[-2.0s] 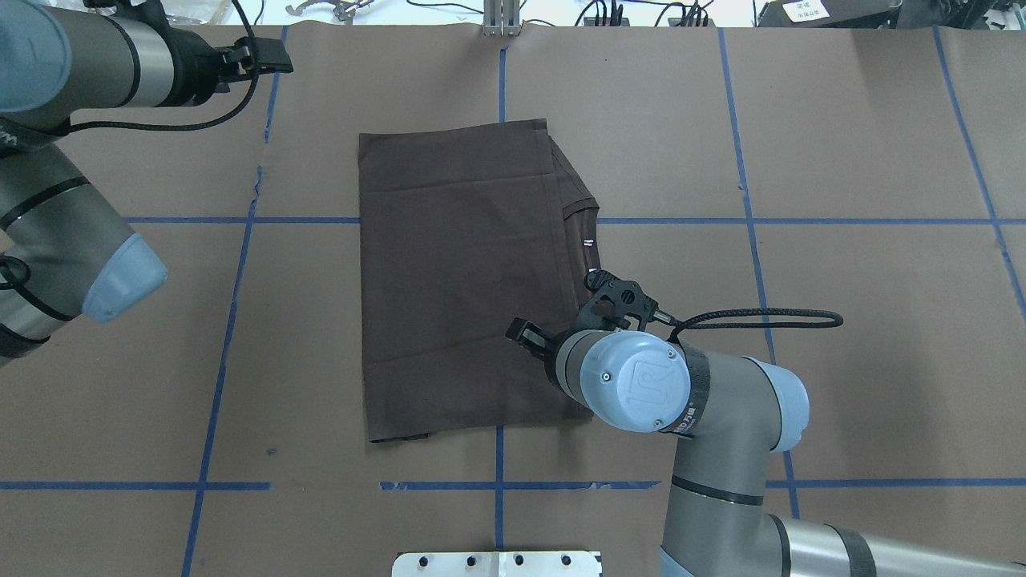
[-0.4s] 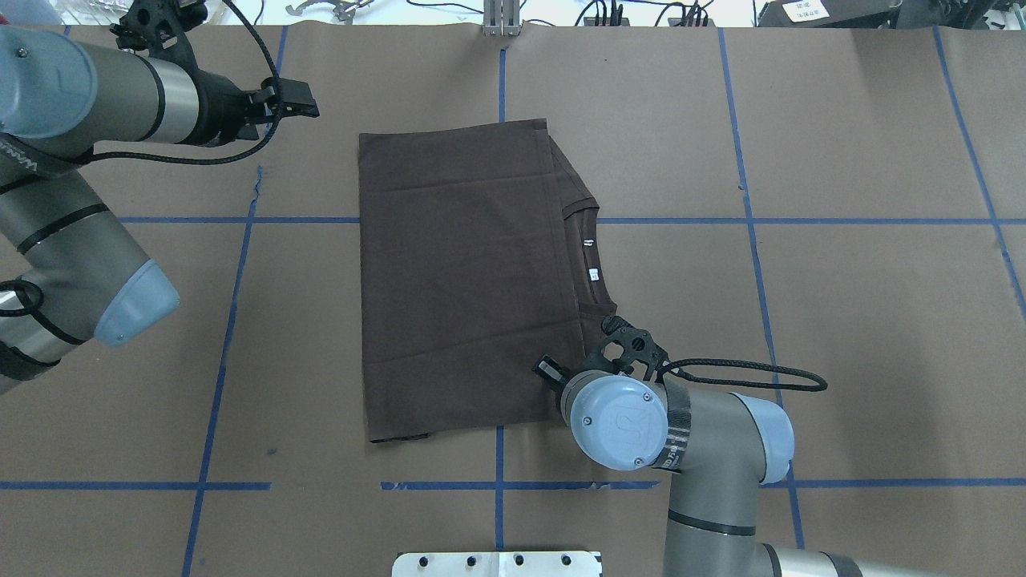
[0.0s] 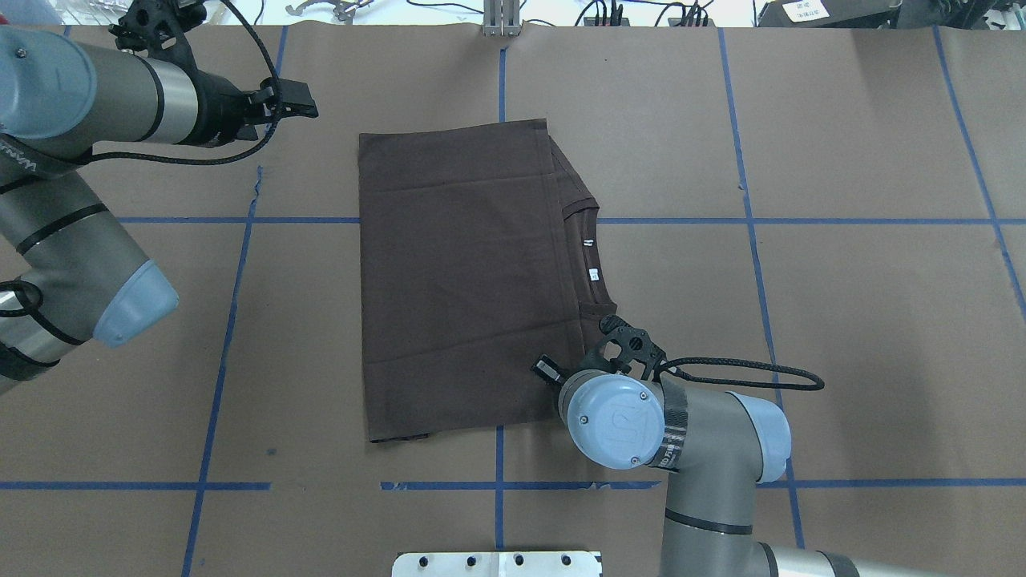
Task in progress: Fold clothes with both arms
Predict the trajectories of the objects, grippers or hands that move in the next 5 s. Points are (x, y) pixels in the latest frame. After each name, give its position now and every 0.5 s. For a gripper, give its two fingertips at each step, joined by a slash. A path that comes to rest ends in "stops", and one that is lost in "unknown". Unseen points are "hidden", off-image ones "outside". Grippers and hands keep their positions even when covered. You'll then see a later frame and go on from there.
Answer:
dark brown T-shirt: (476, 279) (476, 279) (476, 279) (476, 279) (481, 292) (484, 298) (484, 298) (487, 304) (490, 308) (498, 292) (506, 278)
robot's left gripper: (258, 131)/(314, 110) (256, 132)/(312, 112) (256, 133)/(312, 112) (291, 186)/(344, 161) (349, 339)/(400, 309) (366, 441)/(417, 409) (358, 468)/(406, 439) (377, 460)/(393, 450) (388, 463)/(390, 462) (388, 435)/(390, 434) (394, 317)/(395, 317)
robot's right gripper: (556, 377)/(588, 401) (556, 381)/(583, 401) (565, 385)/(573, 391) (564, 383)/(567, 385) (563, 400)/(566, 403) (567, 405)/(570, 407) (567, 407)/(570, 409) (567, 407)/(570, 409) (576, 432)/(580, 434) (588, 412)/(591, 414) (591, 308)/(594, 311)

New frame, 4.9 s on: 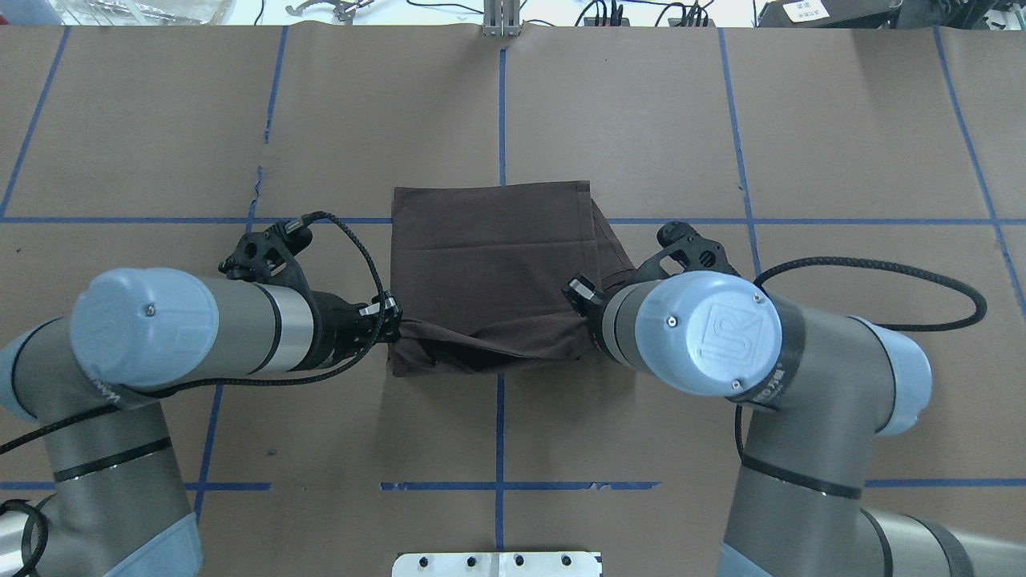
dark brown T-shirt: (505, 279) (508, 273) (505, 264) (502, 247) stops
robot's left gripper: (393, 335)/(394, 334) (386, 275)/(387, 274) (382, 216)/(384, 215) (361, 134)/(379, 128) (315, 114)/(371, 100) (266, 141)/(323, 136) (47, 123)/(105, 141) outside outside outside outside
robot's right gripper: (593, 323)/(596, 326) (582, 261)/(585, 264) (574, 232)/(576, 235) (566, 154)/(581, 166) (591, 107)/(637, 140) (671, 132)/(721, 160) (840, 140)/(899, 154) (1020, 157)/outside outside outside outside

